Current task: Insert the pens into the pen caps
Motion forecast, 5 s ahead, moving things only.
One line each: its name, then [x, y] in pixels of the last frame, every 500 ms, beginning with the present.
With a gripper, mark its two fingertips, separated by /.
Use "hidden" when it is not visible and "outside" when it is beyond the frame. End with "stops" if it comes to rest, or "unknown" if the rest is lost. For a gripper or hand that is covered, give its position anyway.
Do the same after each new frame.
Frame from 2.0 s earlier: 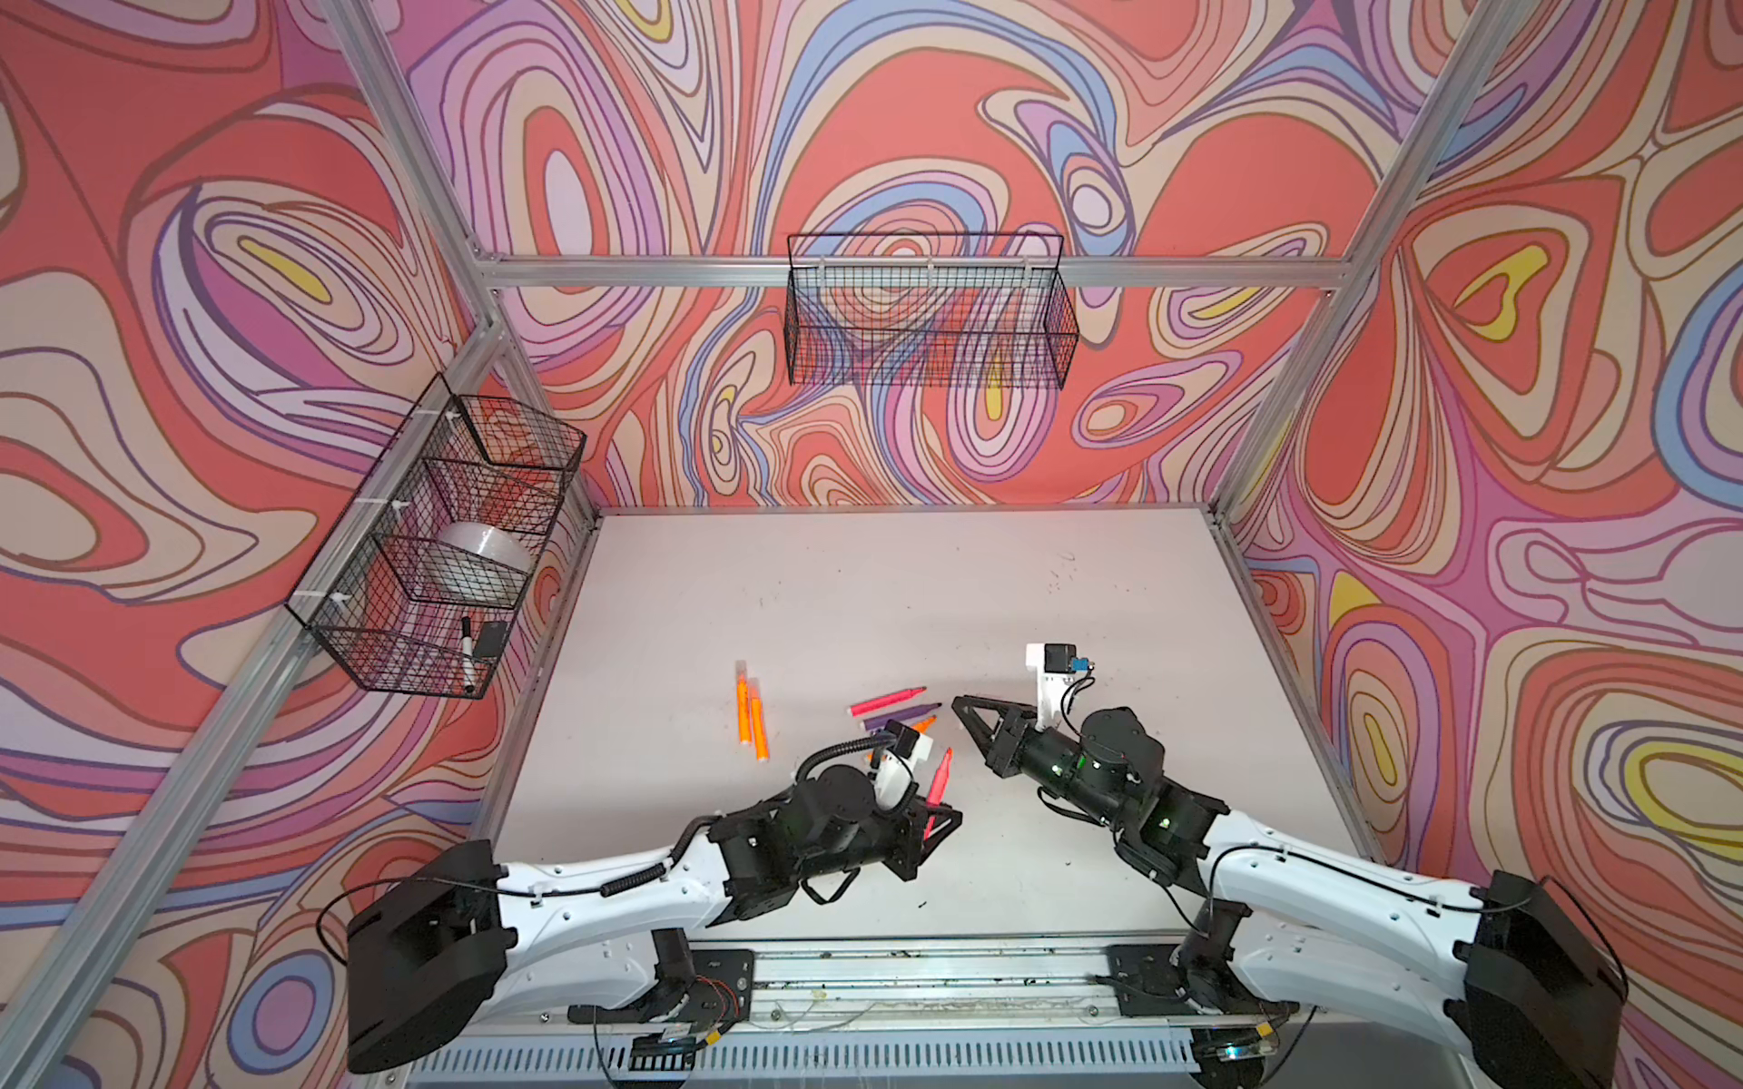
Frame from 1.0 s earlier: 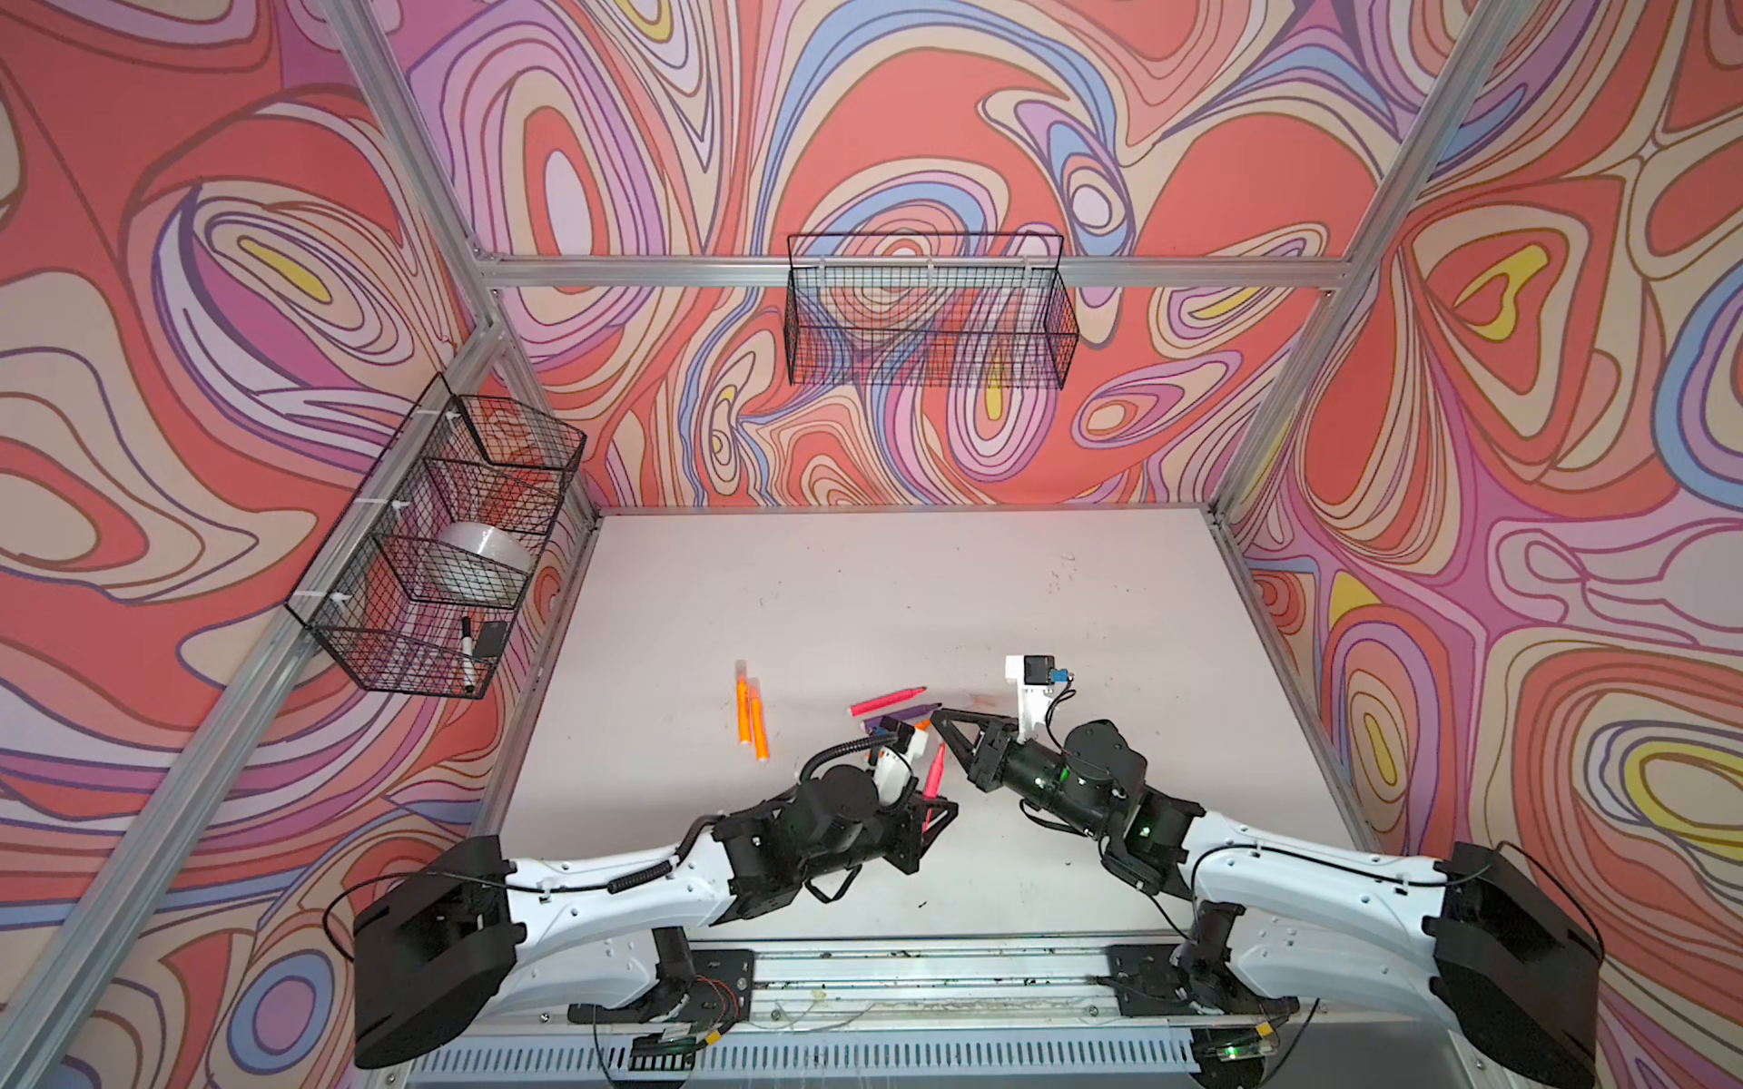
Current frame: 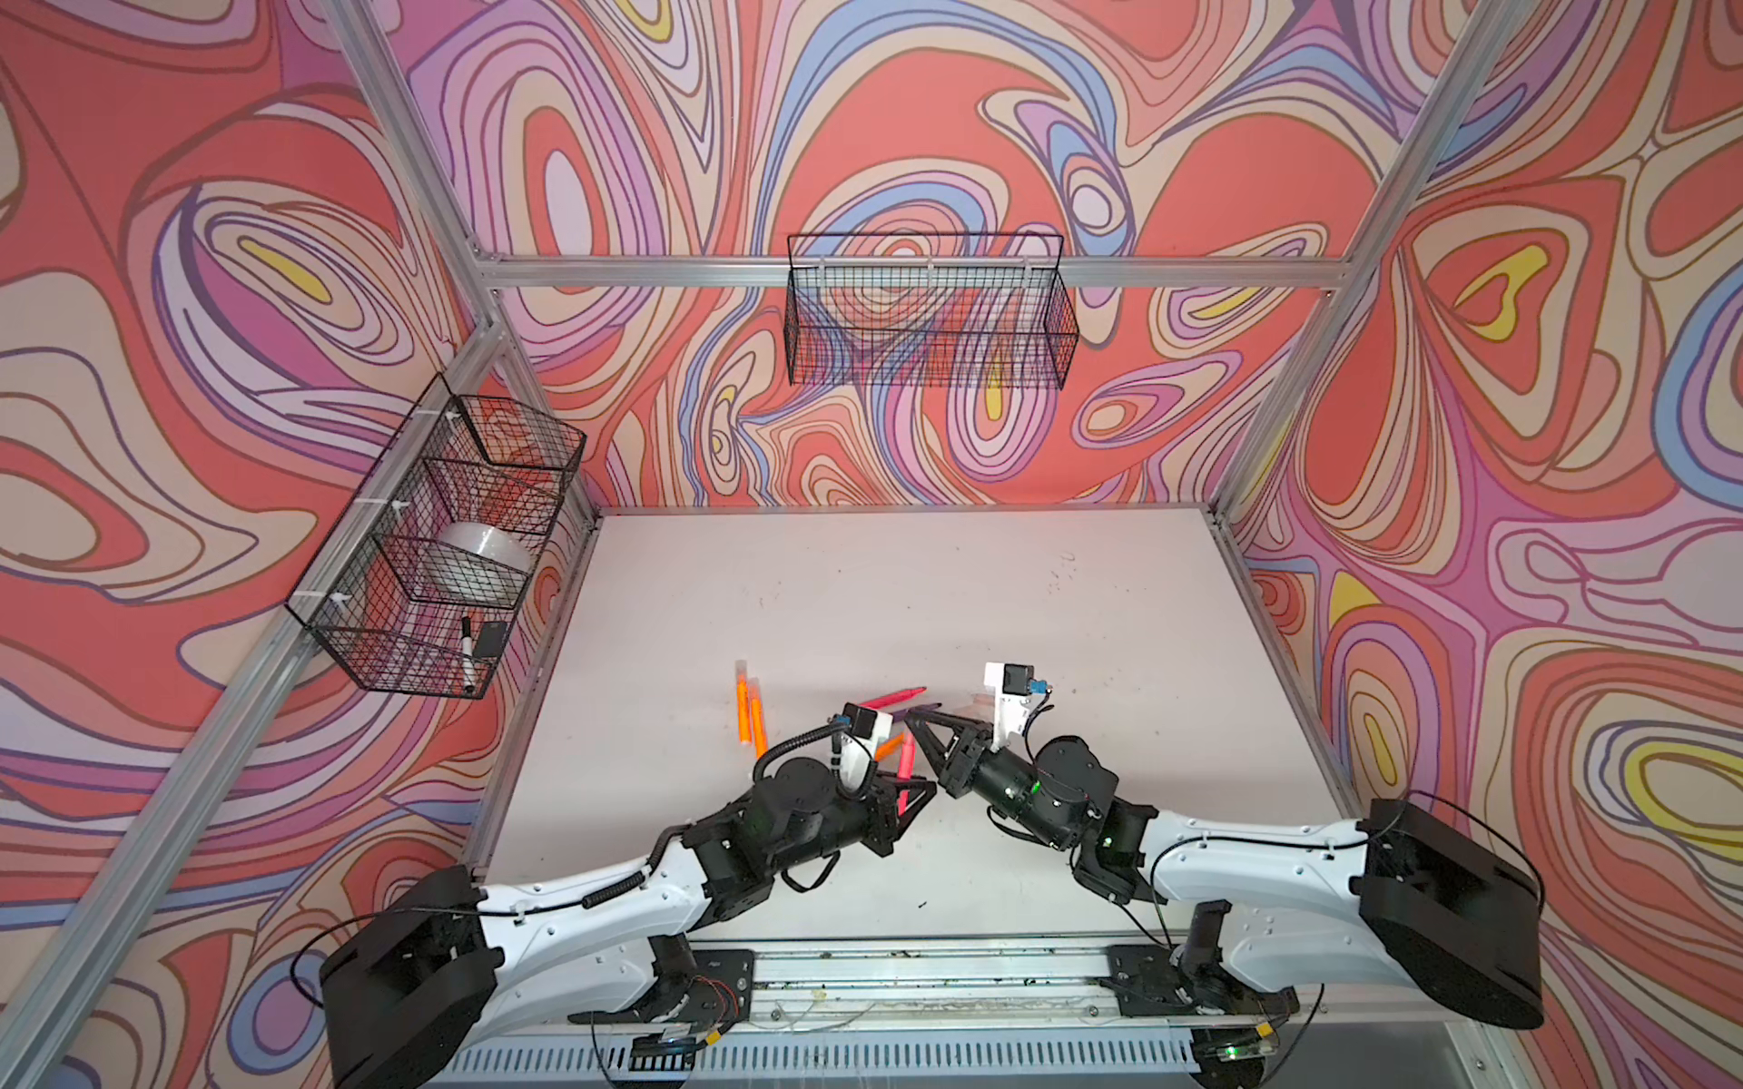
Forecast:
robot's left gripper: [928, 783]/[934, 786] [920, 764]/[927, 768] [909, 766]/[916, 770] [931, 757]/[937, 762] [939, 761]/[945, 767] [942, 764]/[948, 770] [936, 760]/[943, 766] [922, 762]/[928, 768] [902, 765]/[908, 772] [896, 759]/[902, 766] [907, 781]/[912, 788]
robot's right gripper: [907, 717]/[910, 716] [901, 699]/[905, 698] [896, 703]/[902, 703] [899, 726]/[926, 718] [912, 708]/[942, 700] [908, 692]/[920, 689] [903, 689]/[908, 687] [892, 694]/[896, 693] [884, 704]/[888, 704] [881, 699]/[886, 700] [889, 716]/[894, 716]

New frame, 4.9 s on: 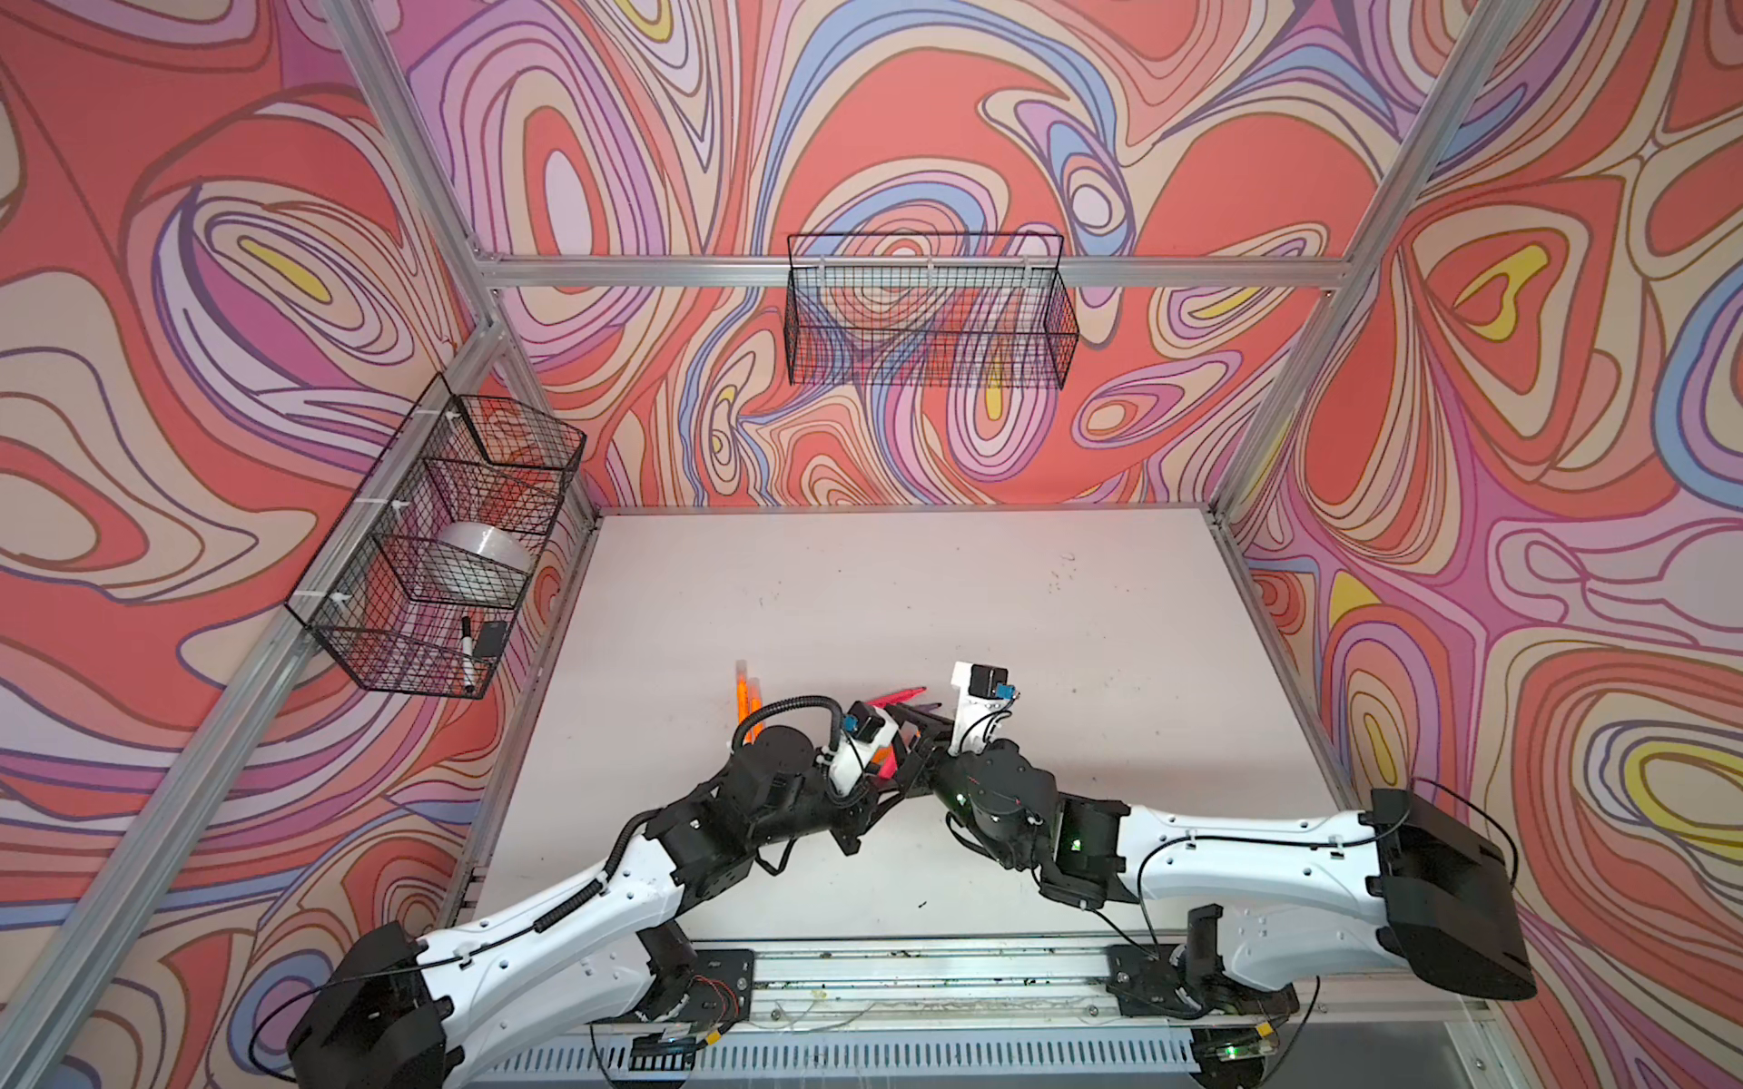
pink pen: [885, 757] [851, 737] [806, 721] hidden hidden hidden hidden [779, 730] stops
translucent pink pen cap: hidden hidden [809, 694] hidden hidden hidden [773, 697] stops
robot's left gripper: [903, 777]/[908, 783] [884, 746]/[891, 751] [813, 752]/[821, 752] [795, 741]/[803, 740] [775, 738]/[786, 736] [771, 732]/[789, 728] [806, 711]/[839, 715] [877, 762]/[906, 780] [881, 762]/[912, 781] [888, 751]/[919, 768] [887, 745]/[920, 763]
robot's right gripper: [885, 712]/[890, 712] [901, 749]/[924, 745] [984, 724]/[1018, 725] [1002, 733]/[1041, 735] [1017, 732]/[1056, 734] [1022, 733]/[1062, 735] [1052, 716]/[1106, 725] [1087, 693]/[1140, 713] [1089, 663]/[1147, 683] stops

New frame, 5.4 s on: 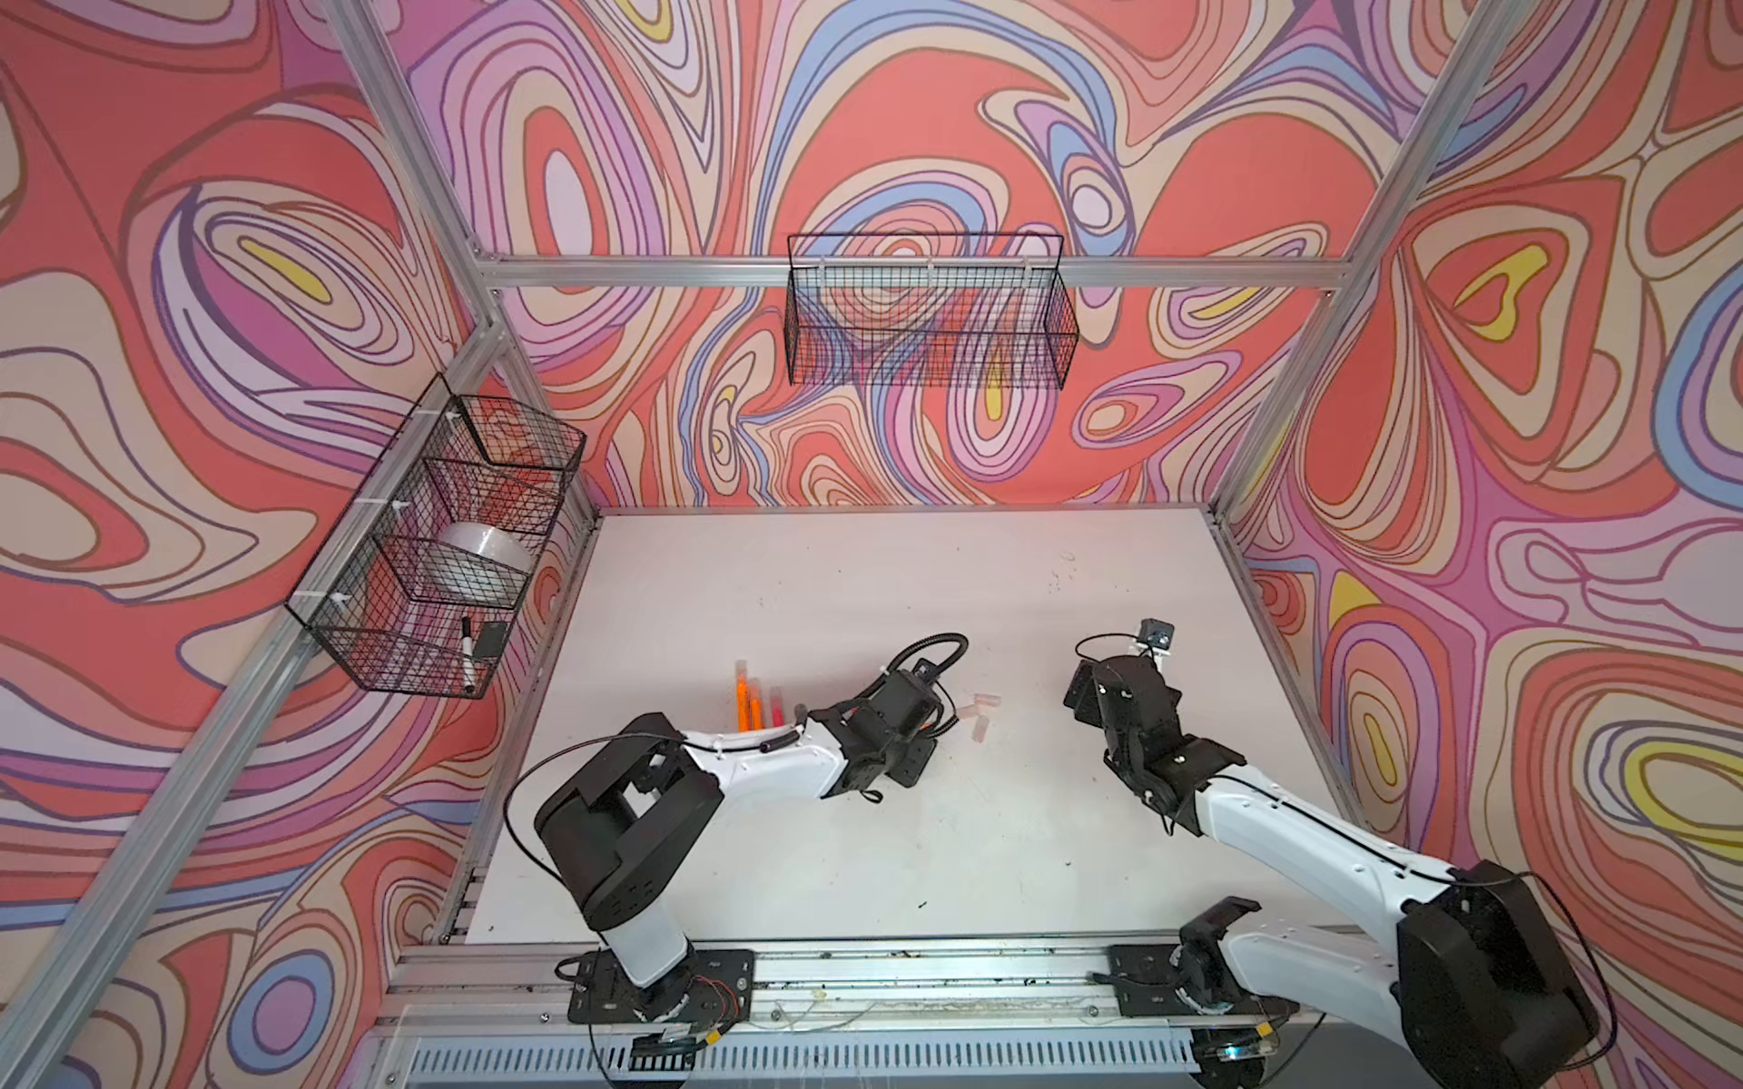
orange pen: hidden hidden hidden hidden [915, 713] [919, 731] [920, 732] [918, 727] [911, 720] [910, 719] [846, 719]
robot's left gripper: [891, 728]/[923, 749] [898, 747]/[912, 756] [897, 751]/[910, 758] [901, 753]/[908, 757] [905, 734]/[912, 737] [915, 749]/[921, 753] [919, 747]/[925, 751] [914, 744]/[924, 749] [911, 744]/[926, 752] [911, 744]/[917, 747] [863, 736]/[871, 738]
robot's right gripper: [1083, 663]/[1140, 681] [1082, 664]/[1140, 682] [1082, 664]/[1140, 682] [1083, 665]/[1138, 682] [1020, 677]/[1053, 688] [925, 713]/[946, 718] [908, 708]/[922, 713] [912, 709]/[916, 711] [895, 708]/[899, 709] [891, 709]/[895, 710] [915, 712]/[941, 717]

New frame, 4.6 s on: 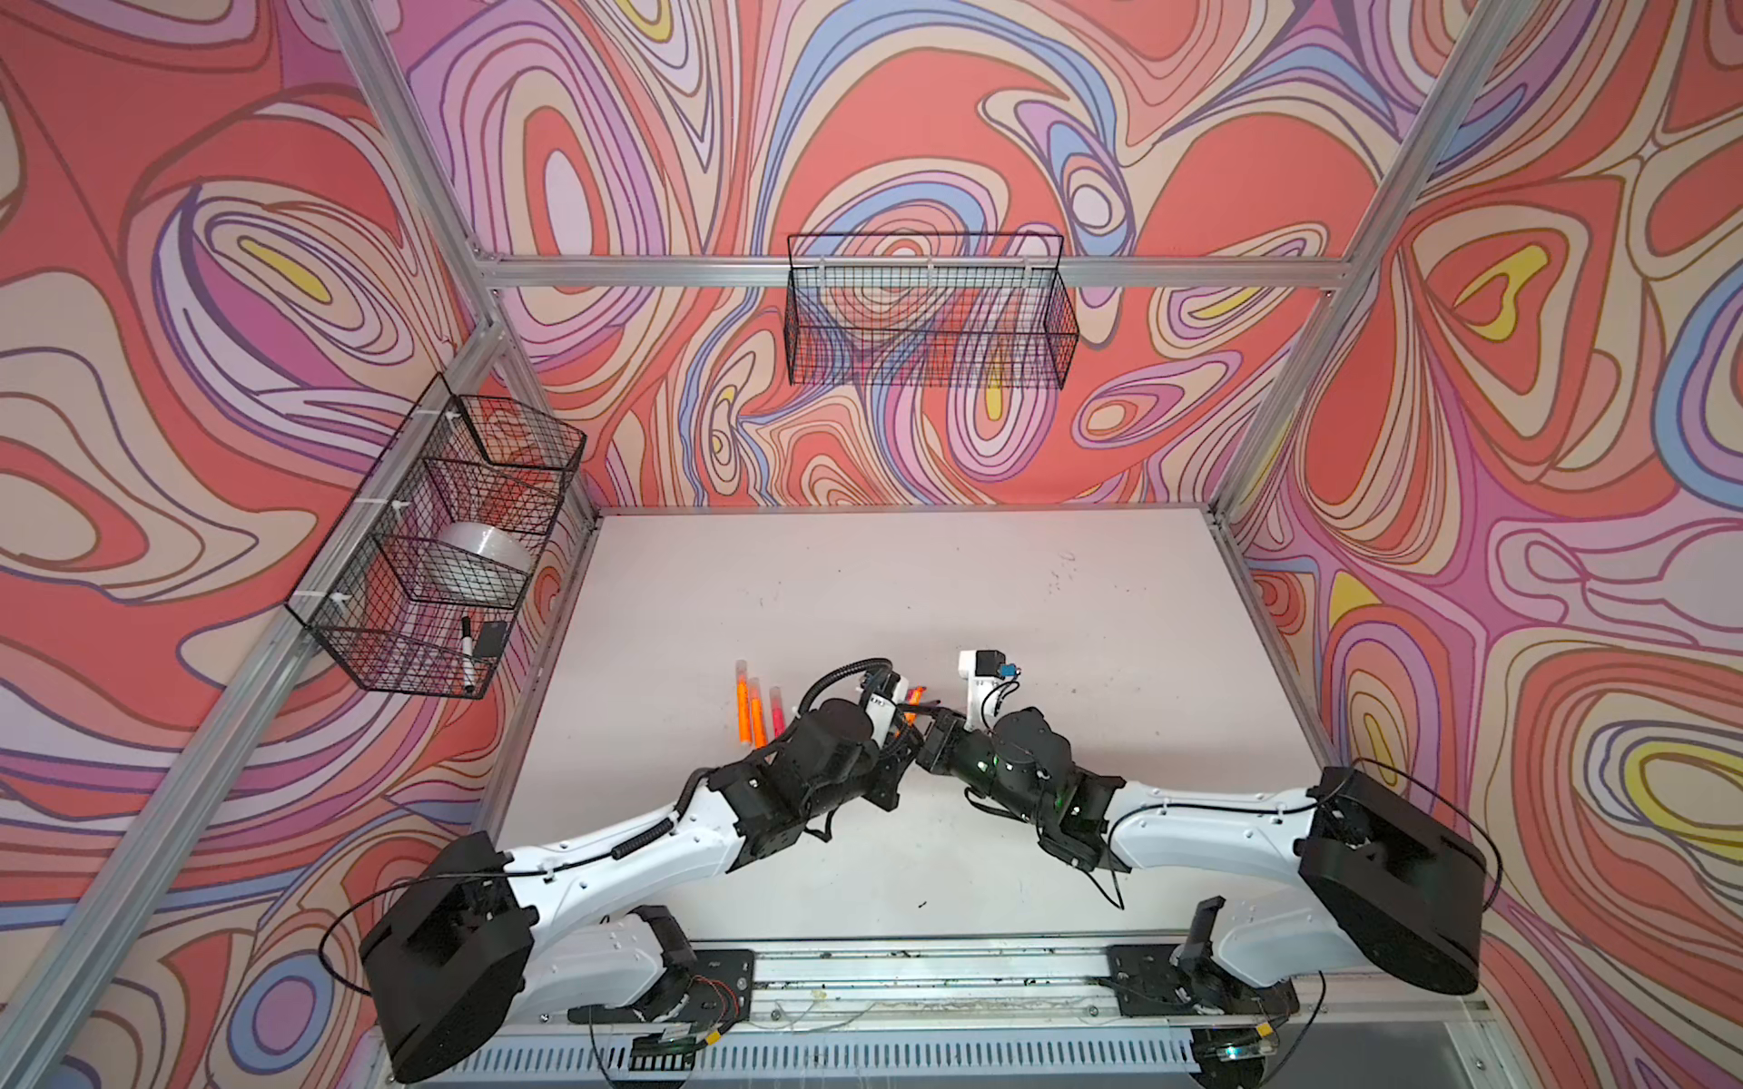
orange pen: [910, 719] [830, 719] [790, 721] [800, 730] [807, 735] [811, 737] [814, 738] [816, 738] [859, 763] [915, 796] [917, 787]
translucent orange pen cap: hidden [980, 730] [980, 730] hidden hidden hidden hidden hidden hidden [975, 697] [949, 712]
robot's left gripper: [910, 743]/[917, 746] [836, 735]/[844, 737] [794, 731]/[802, 732] [795, 749]/[804, 752] [811, 756]/[819, 759] [813, 759]/[821, 762] [813, 759]/[821, 762] [815, 760]/[823, 763] [860, 774]/[867, 778] [925, 815]/[932, 821] [927, 803]/[934, 808]
robot's right gripper: [891, 709]/[895, 710] [931, 707]/[961, 713] [972, 681]/[1015, 692] [975, 703]/[1009, 709] [975, 716]/[1000, 719] [976, 720]/[993, 722] [977, 722]/[991, 723] [986, 725]/[992, 725] [996, 694]/[1002, 695] [982, 684]/[986, 684] [936, 712]/[940, 712]

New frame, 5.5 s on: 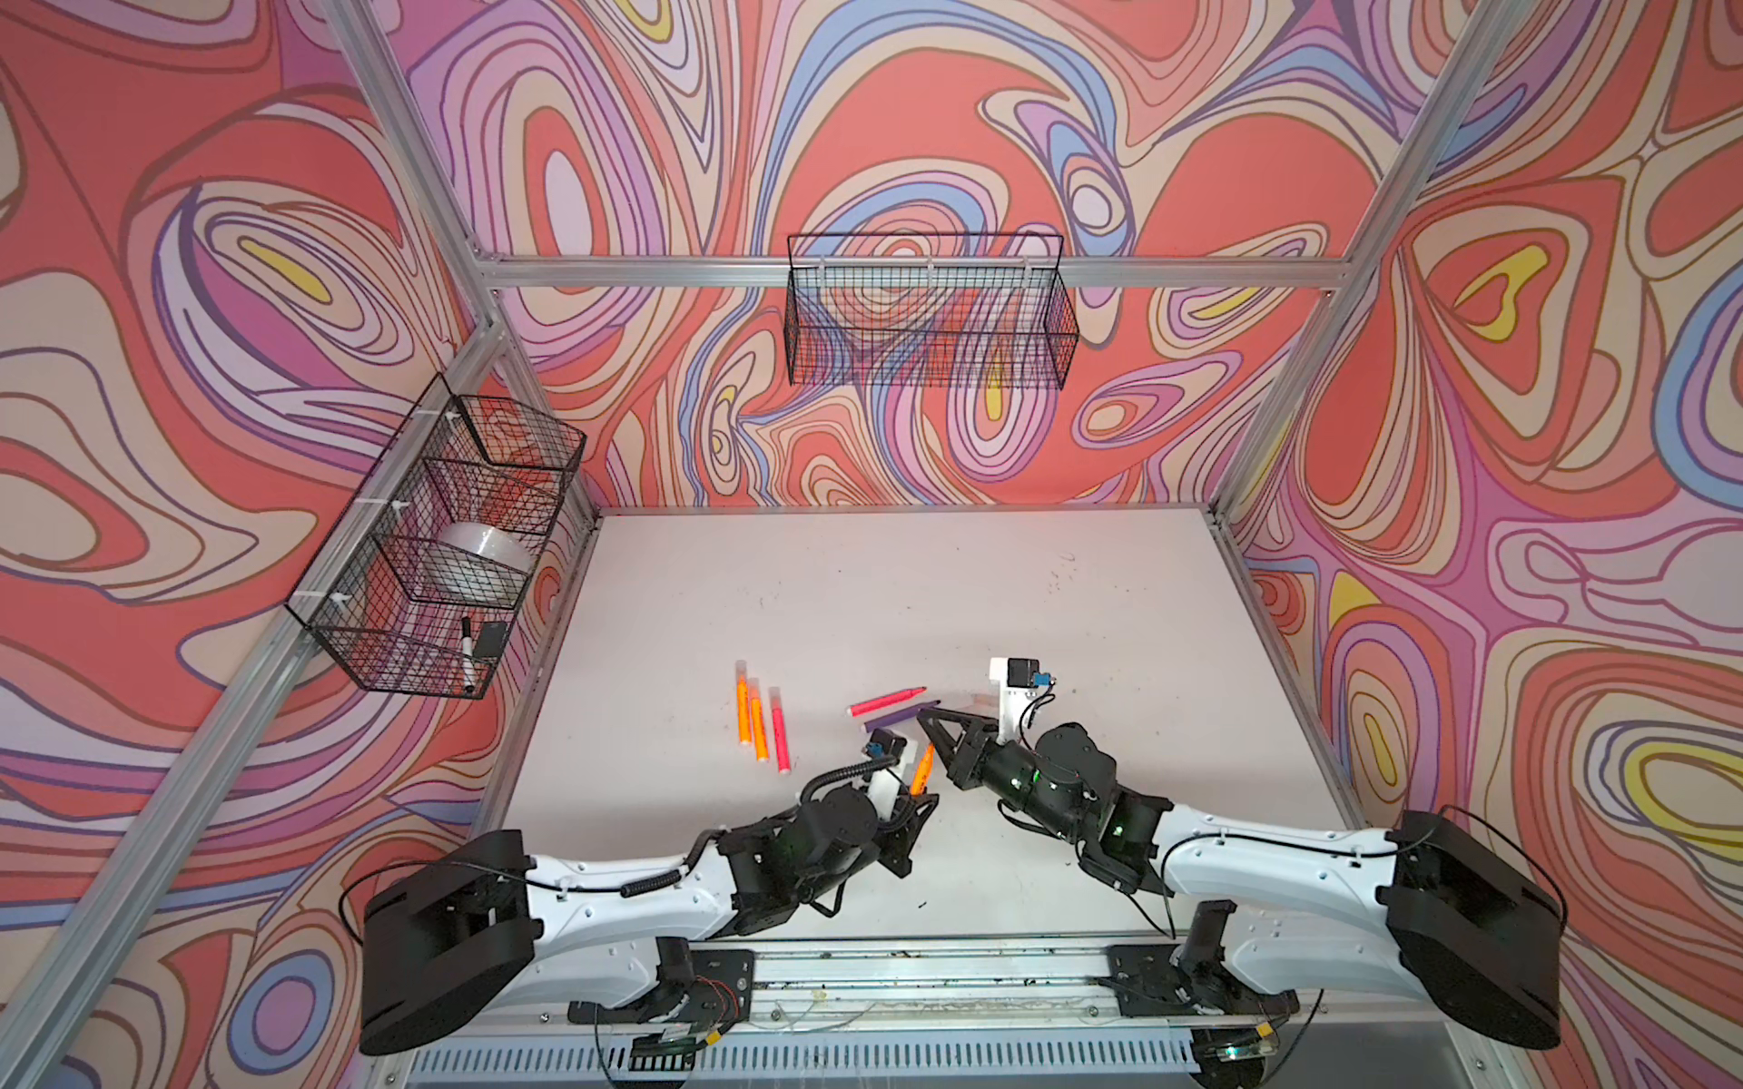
robot's right gripper: [921, 713]/[925, 713] [922, 709]/[926, 708] [915, 711]/[919, 710] [906, 712]/[909, 712] [901, 714]/[904, 713] [899, 740]/[918, 727] [961, 722]/[989, 712] [952, 725]/[976, 718] [934, 721]/[953, 715] [924, 724]/[928, 723] [911, 715]/[915, 714]

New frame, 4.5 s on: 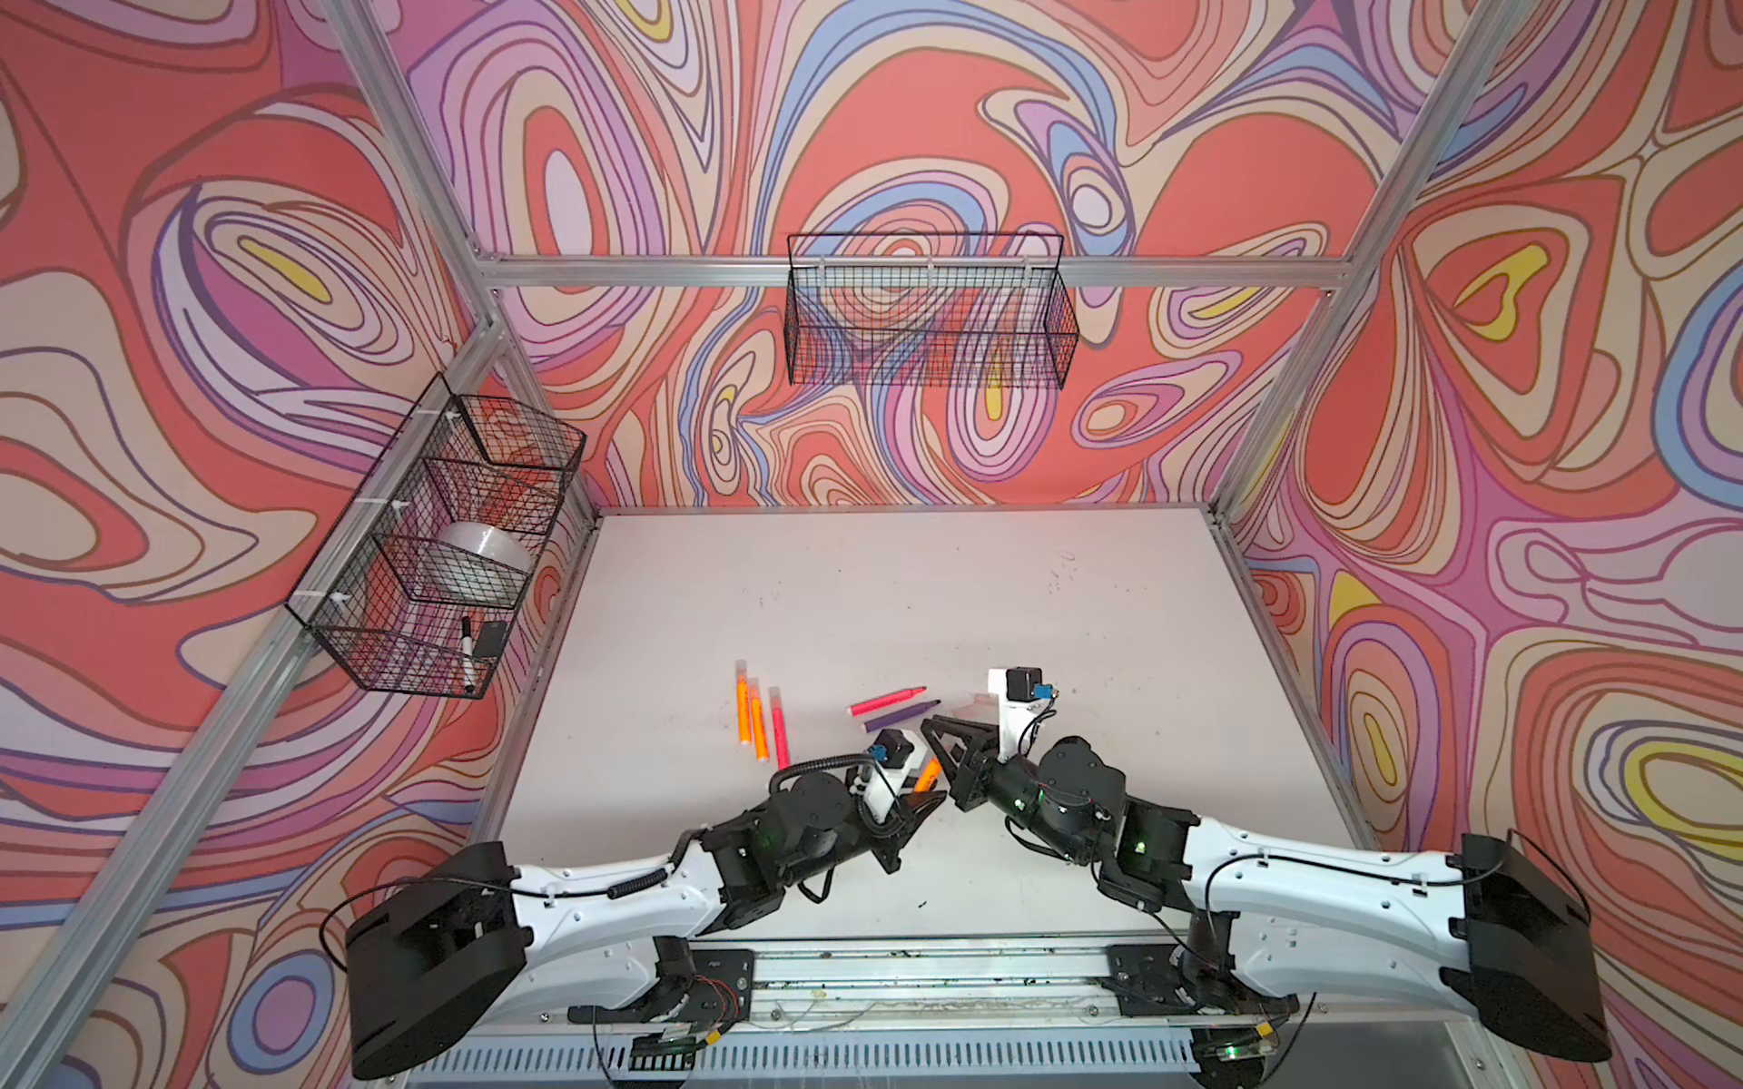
orange pen: [926, 779] [916, 766] [903, 760] [888, 760] hidden hidden hidden hidden hidden hidden hidden
translucent orange pen cap: [942, 749] hidden hidden hidden hidden hidden [812, 702] hidden hidden hidden hidden
robot's left gripper: [938, 787]/[944, 794] [932, 782]/[936, 789] [910, 765]/[915, 772] [897, 768]/[903, 775] [849, 761]/[857, 764] [814, 774]/[822, 775] [820, 733]/[828, 732] [802, 714]/[810, 713] [789, 723]/[797, 721] [787, 724]/[802, 722] [792, 714]/[810, 713]
robot's right gripper: [924, 724]/[928, 723] [911, 715]/[915, 714] [895, 707]/[899, 707] [893, 714]/[898, 714] [942, 743]/[981, 742] [999, 743]/[1046, 744] [1019, 753]/[1067, 757] [1044, 759]/[1092, 764] stops

